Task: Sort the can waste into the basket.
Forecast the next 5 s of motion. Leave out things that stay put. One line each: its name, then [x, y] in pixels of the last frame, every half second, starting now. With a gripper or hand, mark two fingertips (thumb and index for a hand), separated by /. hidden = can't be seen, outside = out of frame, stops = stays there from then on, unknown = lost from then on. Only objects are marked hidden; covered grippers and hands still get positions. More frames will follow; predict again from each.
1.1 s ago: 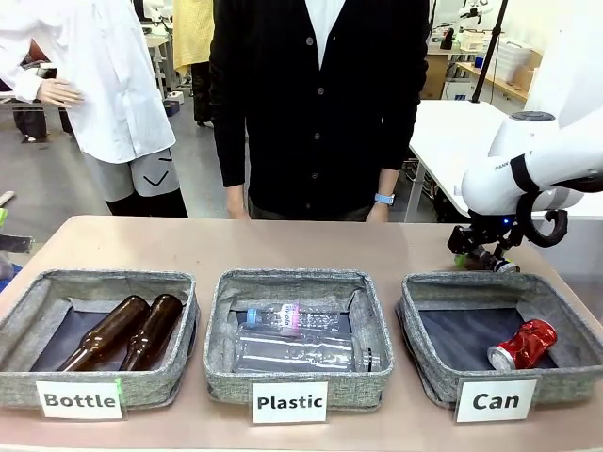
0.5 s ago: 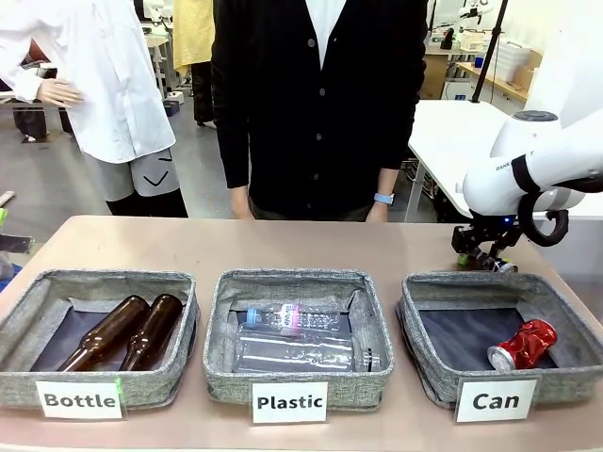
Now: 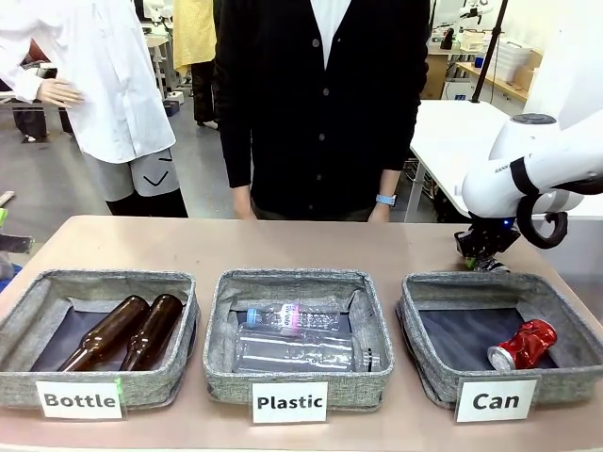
crushed black can: [486, 263] [492, 251] [506, 228] [526, 254] [545, 287] [549, 302] [518, 335] [491, 356] stops
crushed red can: [523, 346] [523, 346] [523, 346] [523, 346] [523, 346] [523, 346] [517, 340] [509, 330] stops
hand on the left: [256, 225]/[251, 238] [264, 224]/[259, 237] [272, 224]/[266, 236] [260, 224]/[254, 236] [239, 226]/[234, 239] [231, 228]/[226, 241] [238, 227]/[233, 241] [244, 225]/[238, 239] [246, 225]/[240, 238] [244, 224]/[238, 237] [239, 223]/[233, 236]
hand on the right: [367, 230]/[373, 244] [373, 230]/[379, 244] [382, 230]/[388, 244] [372, 232]/[378, 246] [356, 234]/[362, 249] [352, 236]/[357, 250] [357, 234]/[363, 249] stops
robot's right gripper: [480, 269]/[468, 270] [474, 268]/[474, 268] [488, 233]/[488, 233] [497, 283]/[497, 283] [536, 337]/[536, 337] [526, 320]/[541, 339] [519, 305]/[530, 331] [509, 297]/[510, 326] [522, 299]/[532, 288] [515, 252]/[539, 209] [520, 265]/[544, 224]

